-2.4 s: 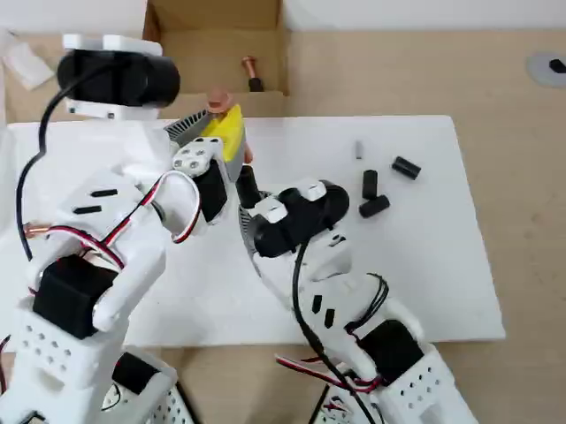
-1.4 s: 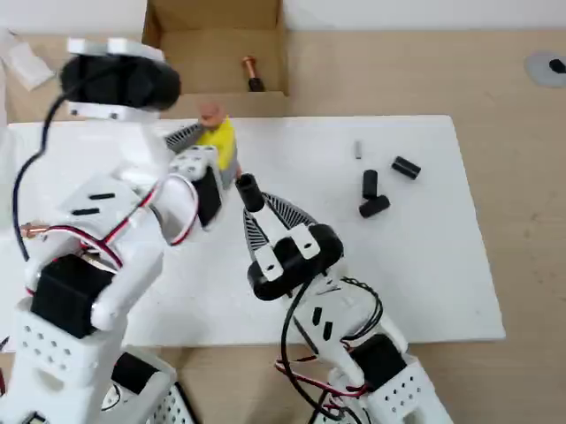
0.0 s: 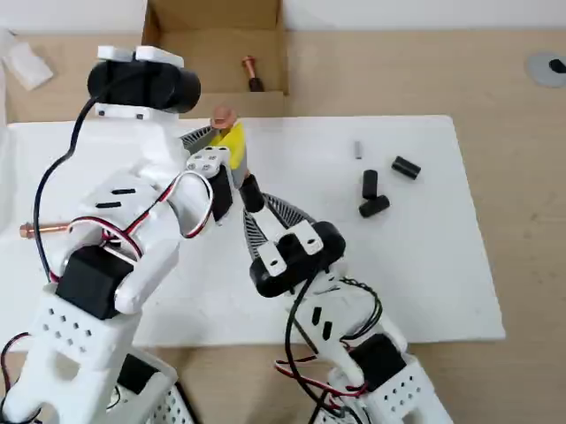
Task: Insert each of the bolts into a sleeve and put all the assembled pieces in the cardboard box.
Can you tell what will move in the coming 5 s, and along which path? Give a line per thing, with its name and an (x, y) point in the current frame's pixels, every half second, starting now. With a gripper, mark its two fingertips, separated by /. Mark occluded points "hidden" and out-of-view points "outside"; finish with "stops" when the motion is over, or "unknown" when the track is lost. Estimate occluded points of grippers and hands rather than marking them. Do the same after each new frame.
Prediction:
copper bolt: (235, 145) (232, 149) (233, 151) (233, 152) (234, 154) (235, 155) (241, 159) (243, 181) hidden hidden (310, 241)
black sleeve: (251, 193) (251, 193) (251, 193) (251, 193) (252, 193) (252, 193) (252, 193) (252, 193) (260, 198) (260, 207) (259, 215)
left gripper: (218, 126)/(241, 124) (213, 132)/(236, 129) (214, 132)/(237, 130) (215, 134)/(238, 132) (215, 136)/(238, 134) (217, 138)/(240, 135) (223, 140)/(245, 136) (221, 148)/(260, 143) (202, 130)/(246, 125) (198, 144)/(227, 140) (191, 154)/(209, 152)
right gripper: (245, 203)/(263, 193) (245, 202)/(263, 193) (245, 202)/(263, 193) (245, 202)/(263, 193) (245, 202)/(263, 193) (245, 202)/(263, 193) (245, 202)/(263, 193) (245, 202)/(263, 193) (251, 199)/(268, 189) (251, 208)/(268, 198) (248, 217)/(264, 207)

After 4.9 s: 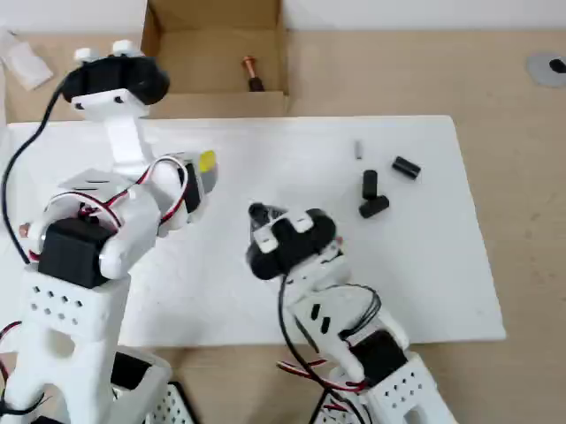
left gripper: (195, 155)/(212, 152) (178, 153)/(195, 152) (120, 148)/(133, 148) (0, 137)/(6, 138) (0, 148)/(2, 148) (0, 149)/(2, 149) (0, 151)/(3, 151) (0, 152)/(4, 152) (0, 153)/(4, 153) (0, 153)/(5, 153) (59, 165)/(67, 168)
right gripper: (251, 216)/(268, 206) (235, 224)/(250, 214) (224, 231)/(239, 220) (222, 236)/(237, 223) (222, 237)/(237, 225) (222, 238)/(237, 226) (223, 241)/(238, 229) (226, 245)/(241, 233) (229, 249)/(244, 237) (230, 232)/(245, 220) (293, 159)/(311, 152)

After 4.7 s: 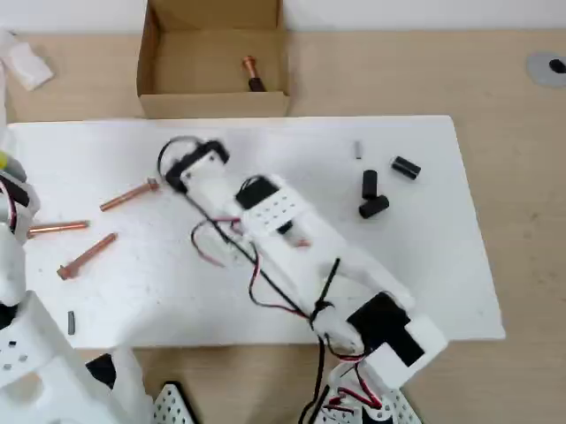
copper bolt: (310, 241) (310, 241) (310, 241) (310, 241) (310, 240) (309, 236) (295, 213) (258, 200) (226, 225) (220, 229) (221, 229)
black sleeve: hidden (390, 102) hidden hidden hidden hidden hidden hidden hidden (564, 185) (564, 184)
left gripper: (0, 154)/(5, 154) (119, 174)/(129, 181) (242, 216)/(250, 228) (293, 223)/(301, 236) (313, 223)/(321, 236) (313, 228)/(318, 238) (292, 210)/(296, 222) (246, 196)/(246, 208) (218, 213)/(215, 228) (218, 204)/(204, 221) (230, 193)/(199, 216)
right gripper: (230, 223)/(245, 211) (350, 124)/(370, 120) (523, 152)/(533, 160) (563, 187)/(564, 201) (564, 205)/(564, 221) (564, 205)/(564, 221) (564, 205)/(564, 221) (564, 205)/(564, 220) (563, 196)/(564, 210) (558, 182)/(564, 195) (556, 180)/(564, 193)

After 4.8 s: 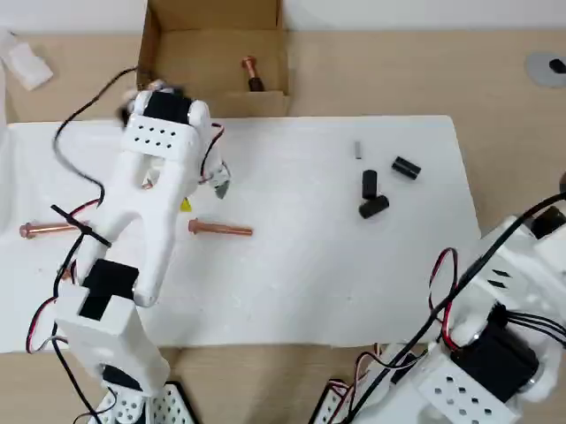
copper bolt: (220, 229) (221, 230) (221, 230) (221, 231) (219, 237) (206, 213) (201, 205) (203, 214) (198, 219) (193, 223) (190, 217)
black sleeve: (564, 184) (564, 184) (564, 183) (559, 179) (554, 176) (553, 175) (553, 175) (553, 175) (550, 174) (547, 173) (545, 172)
left gripper: (221, 194)/(187, 208) (236, 196)/(210, 226) (223, 216)/(208, 243) (215, 222)/(205, 249) (202, 230)/(193, 248) (189, 197)/(177, 210) (189, 185)/(175, 194) (196, 193)/(181, 201) (196, 201)/(181, 211) (195, 210)/(181, 222) (184, 203)/(166, 215)
right gripper: (556, 180)/(564, 193) (556, 180)/(564, 193) (555, 180)/(564, 193) (548, 177)/(564, 190) (543, 175)/(561, 187) (542, 174)/(560, 186) (542, 174)/(560, 186) (542, 174)/(560, 186) (539, 173)/(557, 185) (537, 172)/(555, 185) (535, 171)/(553, 184)

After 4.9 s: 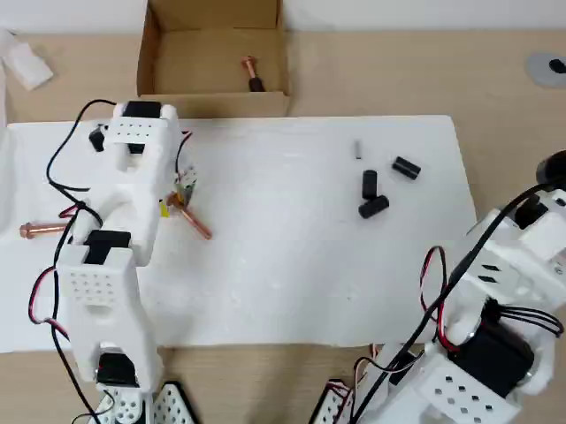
copper bolt: (190, 216) (191, 217) (189, 218) (185, 154) (186, 111) (190, 98) (195, 85) (200, 108) (205, 140) (210, 171) (219, 173)
black sleeve: (547, 173) (538, 169) (535, 168) (472, 166) (403, 170) (346, 178) (289, 186) (269, 194) (258, 201) (247, 208) (247, 208)
left gripper: (183, 202)/(164, 215) (189, 205)/(174, 215) (188, 207)/(174, 216) (181, 132)/(188, 134) (177, 84)/(198, 83) (178, 75)/(200, 73) (179, 65)/(202, 64) (182, 92)/(206, 89) (185, 127)/(209, 124) (187, 163)/(213, 158) (196, 163)/(221, 160)
right gripper: (537, 172)/(555, 185) (528, 169)/(546, 180) (526, 168)/(544, 179) (460, 165)/(481, 173) (391, 169)/(413, 172) (335, 178)/(357, 176) (278, 187)/(300, 179) (258, 195)/(280, 186) (247, 203)/(268, 192) (236, 211)/(256, 199) (236, 211)/(256, 199)

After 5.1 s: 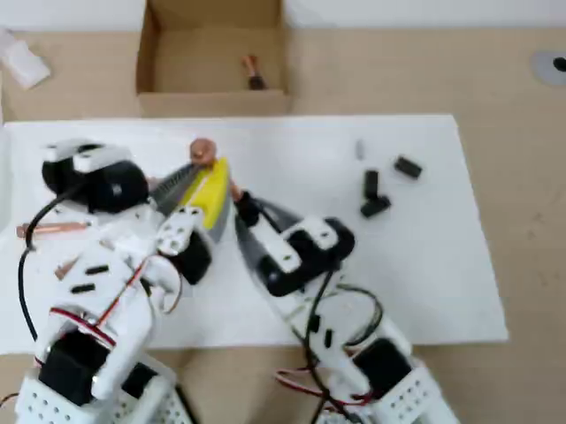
copper bolt: (220, 173) (220, 176) (227, 177) (235, 183) (245, 208) (265, 172) hidden hidden hidden hidden (240, 75)
black sleeve: (247, 208) (248, 208) (248, 209) (249, 210) (249, 212) (265, 170) hidden hidden hidden hidden (243, 84)
left gripper: (198, 163)/(223, 160) (200, 165)/(225, 162) (207, 166)/(231, 163) (213, 168)/(239, 167) (209, 180)/(251, 182) (165, 147)/(182, 149) (155, 149)/(164, 153) (157, 163)/(163, 169) (159, 177)/(162, 186) (135, 186)/(141, 193) (135, 191)/(142, 204)
right gripper: (236, 211)/(256, 199) (236, 211)/(256, 199) (237, 212)/(257, 199) (237, 212)/(257, 199) (238, 212)/(258, 199) (253, 170)/(275, 160) (250, 138)/(271, 130) (243, 112)/(262, 106) (235, 86)/(253, 81) (232, 78)/(270, 49) (287, 0)/(314, 0)

